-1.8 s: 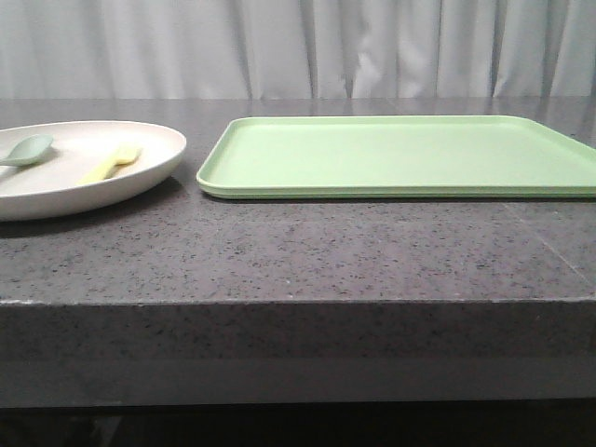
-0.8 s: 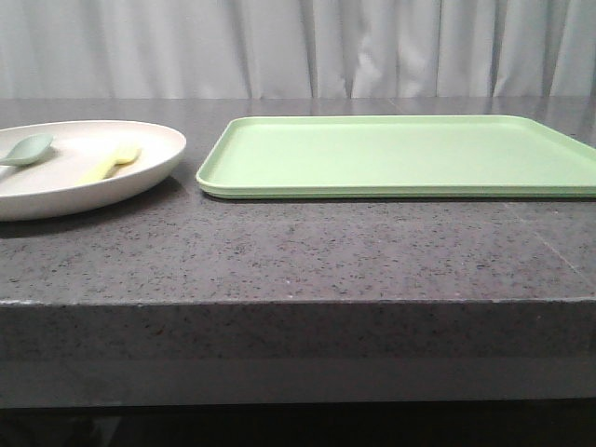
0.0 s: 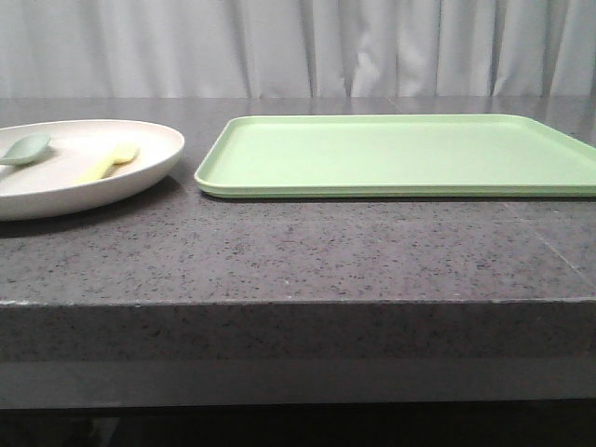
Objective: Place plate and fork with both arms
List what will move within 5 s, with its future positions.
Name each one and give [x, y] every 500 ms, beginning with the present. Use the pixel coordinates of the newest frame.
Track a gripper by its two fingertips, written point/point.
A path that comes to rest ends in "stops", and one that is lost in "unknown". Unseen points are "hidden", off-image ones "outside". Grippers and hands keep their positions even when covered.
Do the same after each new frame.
cream plate: [67, 169] [67, 169] [67, 169] [67, 169] [67, 169] [67, 169] [67, 169] [65, 168] [67, 160] [71, 153] [88, 103]
yellow fork: [110, 164] [110, 164] [110, 164] [110, 164] [110, 164] [110, 164] [110, 164] [107, 163] [112, 159] [117, 154] [140, 98]
pale green spoon: [19, 155] [19, 155] [19, 155] [19, 155] [19, 155] [19, 155] [19, 155] [18, 153] [23, 147] [28, 141] [46, 93]

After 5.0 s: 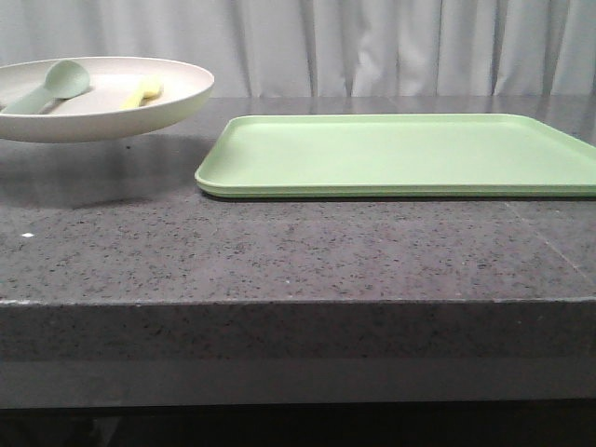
cream plate: [89, 100] [181, 77] [271, 92] [360, 117] [400, 136] [400, 142] stops
yellow fork: [142, 95] [235, 77] [318, 94] [399, 119] [434, 138] [434, 143] stops
pale green spoon: [48, 90] [132, 69] [217, 85] [303, 111] [342, 128] [344, 133] stops
robot's left gripper: outside [60, 92]/[62, 91] [224, 111]/[226, 110] [293, 146]/[295, 144] [304, 157]/[306, 156] [299, 147]/[327, 131] [282, 52]/[286, 51] [162, 7]/[162, 7] outside outside outside
robot's right gripper: outside outside outside outside outside outside outside outside outside outside [580, 30]/outside

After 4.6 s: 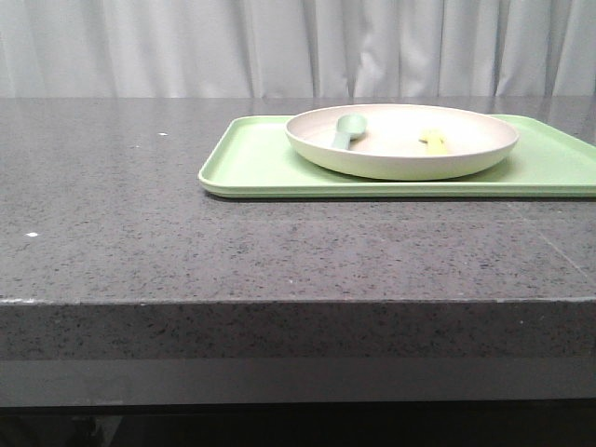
yellow fork: [434, 143] [434, 143] [434, 143] [434, 143] [434, 143] [437, 140] [451, 102] [505, 89] [555, 120] [548, 153] [546, 159]
robot's right gripper: outside [515, 41]/[584, 54] [438, 117]/[501, 130] [434, 151]/[495, 164] [445, 158]/[488, 166] [461, 163]/[472, 165] [460, 150]/[469, 152] [551, 95]/[561, 96] [577, 142]/[586, 144] [570, 163]/[589, 165] [575, 121]/outside

